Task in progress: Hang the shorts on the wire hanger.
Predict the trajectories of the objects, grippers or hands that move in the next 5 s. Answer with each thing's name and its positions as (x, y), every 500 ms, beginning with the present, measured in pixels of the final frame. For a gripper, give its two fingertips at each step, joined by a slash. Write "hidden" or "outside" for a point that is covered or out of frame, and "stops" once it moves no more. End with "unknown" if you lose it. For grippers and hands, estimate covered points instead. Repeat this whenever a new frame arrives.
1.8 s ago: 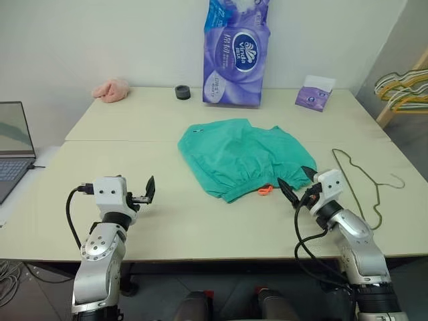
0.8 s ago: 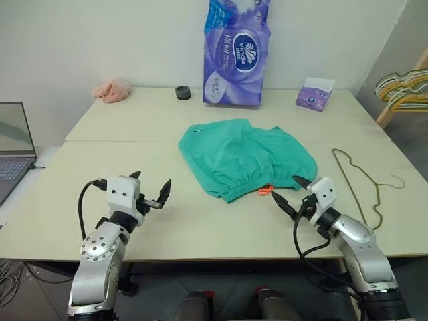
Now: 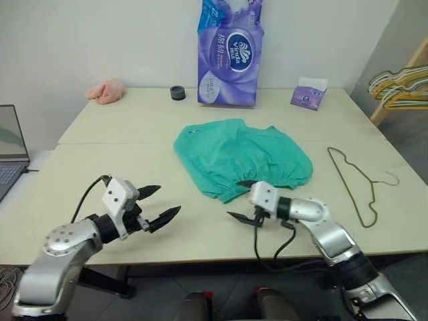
green shorts: (240, 159) (239, 159) (238, 159) (237, 161) (236, 164) (241, 171) (249, 182) (254, 184) (254, 176) (249, 174) (261, 164)
olive green wire hanger: (359, 185) (356, 183) (352, 181) (347, 177) (343, 174) (341, 173) (339, 172) (339, 172) (339, 172) (339, 172) (349, 176)
left gripper: (161, 186)/(181, 205) (169, 174)/(187, 197) (177, 162)/(193, 188) (180, 159)/(192, 185) (181, 170)/(186, 184) (185, 182)/(186, 185) (192, 189)/(192, 192) (205, 181)/(205, 185) (202, 176)/(203, 180) (182, 207)/(185, 214) (211, 178)/(211, 181)
right gripper: (236, 183)/(227, 212) (238, 184)/(232, 204) (240, 186)/(236, 196) (247, 186)/(245, 192) (258, 189)/(255, 195) (269, 192)/(267, 211) (275, 204)/(275, 243) (267, 217)/(263, 254) (274, 216)/(270, 232) (288, 199)/(286, 205) (307, 123)/(306, 130)

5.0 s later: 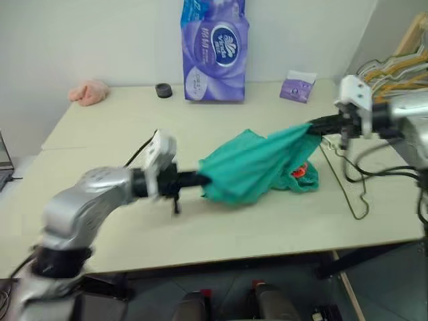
green shorts: (261, 164) (224, 57) (218, 120) (214, 170) (213, 192) (211, 200) (207, 205) (201, 211) stops
olive green wire hanger: (349, 176) (338, 162) (333, 163) (338, 169) (343, 174) (344, 174) (341, 173) (332, 169) (336, 173) (306, 156) (276, 139)
left gripper: (211, 178)/(211, 181) outside (169, 191)/(169, 195) (169, 229)/(170, 234) (167, 261)/(169, 269) (178, 245)/(179, 270) (200, 202)/(203, 236) (217, 174)/(219, 206) (221, 176)/(223, 209) (209, 164)/(214, 192) (197, 152)/(205, 175)
right gripper: (307, 123)/(306, 130) outside (253, 160)/(253, 166) (259, 191)/(261, 196) (268, 215)/(271, 223) (274, 196)/(276, 221) (325, 173)/(310, 189) (361, 170)/(339, 173) (348, 171)/(342, 173) (318, 149)/(315, 151) (289, 127)/(288, 130)

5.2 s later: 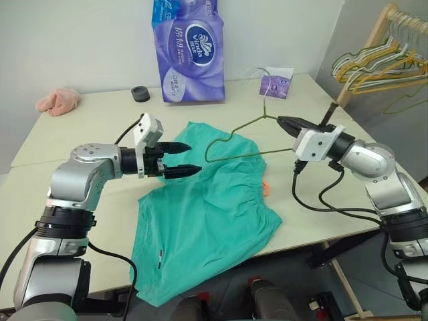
olive green wire hanger: (264, 132) (242, 142) (240, 143) (242, 147) (246, 162) (245, 167) (275, 171) (304, 174) (312, 191) (314, 197) (304, 181)
left gripper: (192, 148)/(202, 169) (201, 164)/(209, 183) (207, 175)/(209, 179) (207, 178)/(209, 182) (203, 181)/(205, 185) (202, 181)/(204, 185) (192, 175)/(197, 184) (183, 169)/(189, 183) (195, 180)/(199, 195) (196, 181)/(200, 197) (195, 183)/(199, 199)
right gripper: (277, 118)/(277, 121) (253, 124)/(253, 127) (251, 124)/(251, 128) (270, 112)/(259, 142) (280, 161)/(274, 192) (269, 181)/(267, 185) (291, 194)/(291, 197) (314, 207)/(314, 209) (320, 225)/(320, 228) (321, 232)/(321, 235) (308, 213)/(308, 216)

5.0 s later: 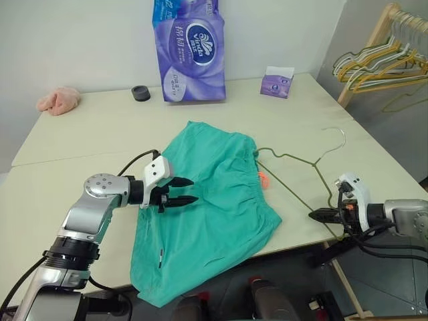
green shorts: (201, 211) (201, 211) (201, 211) (201, 211) (200, 211) (200, 210) (199, 203) (197, 197) (194, 201) (189, 207) (189, 206)
olive green wire hanger: (304, 181) (287, 189) (317, 194) (308, 189) (290, 191) (264, 179) (257, 163) (249, 148) (235, 157) (229, 163) (231, 160)
left gripper: (195, 183)/(199, 199) (192, 184)/(196, 199) (190, 186)/(195, 201) (191, 185)/(195, 200) (191, 185)/(195, 200) (191, 185)/(195, 200) (182, 148)/(192, 169) (170, 102)/(187, 131) (193, 120)/(197, 152) (196, 141)/(195, 171) (194, 162)/(195, 167)
right gripper: (308, 213)/(308, 216) (295, 223)/(295, 226) (323, 227)/(323, 230) (315, 221)/(315, 224) (302, 227)/(302, 229) (271, 207)/(272, 209) (266, 188)/(266, 191) (262, 174)/(261, 177) (257, 175)/(255, 178) (253, 172)/(253, 175) (257, 169)/(256, 171)

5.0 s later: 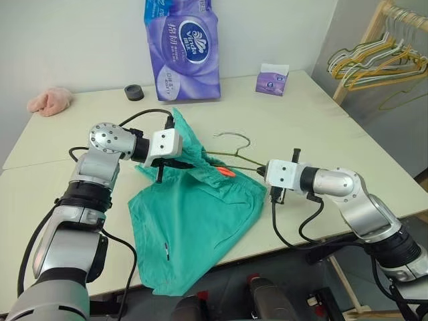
green shorts: (189, 206) (189, 207) (187, 208) (187, 207) (196, 206) (214, 207) (213, 207) (213, 207) (213, 207) (215, 202) (223, 209)
olive green wire hanger: (231, 160) (232, 161) (226, 154) (227, 150) (227, 138) (221, 146) (217, 153) (214, 157) (211, 160) (214, 165) (226, 175)
left gripper: (194, 162)/(195, 167) (195, 168)/(196, 172) (191, 169)/(192, 173) (192, 166)/(193, 170) (192, 158)/(194, 162) (186, 173)/(187, 176) (181, 177)/(183, 180) (178, 178)/(179, 181) (175, 177)/(176, 181) (177, 179)/(179, 183) (189, 188)/(191, 193)
right gripper: (257, 169)/(256, 171) (268, 173)/(265, 187) (294, 187)/(280, 207) (261, 201)/(239, 209) (259, 199)/(258, 201) (277, 175)/(276, 178) (277, 176)/(276, 178) (277, 176)/(276, 179) (276, 176)/(275, 179) (269, 157)/(267, 162) (268, 165)/(259, 191)

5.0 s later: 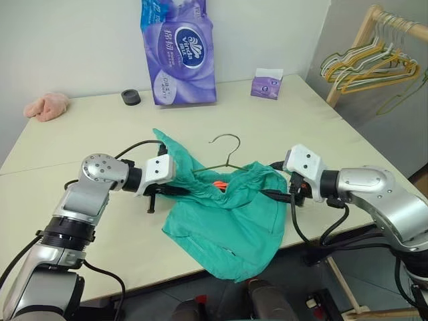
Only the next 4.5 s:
green shorts: (223, 209) (228, 214) (230, 216) (262, 217) (302, 219) (362, 214) (419, 191) (413, 189) (412, 189) (411, 185)
olive green wire hanger: (226, 175) (231, 177) (235, 178) (286, 181) (353, 184) (427, 185) hidden hidden hidden hidden
left gripper: (189, 188)/(191, 193) (195, 190)/(197, 194) (198, 189)/(199, 193) (213, 180)/(215, 196) (233, 170)/(235, 195) (257, 159)/(259, 192) (298, 144)/(302, 184) (320, 112)/(327, 156) (348, 104)/(352, 146) (348, 103)/(352, 145)
right gripper: (268, 165)/(259, 191) (269, 170)/(262, 195) (260, 187)/(257, 193) (300, 202)/(298, 206) (351, 217)/(349, 222) (413, 231)/(411, 235) outside outside outside outside

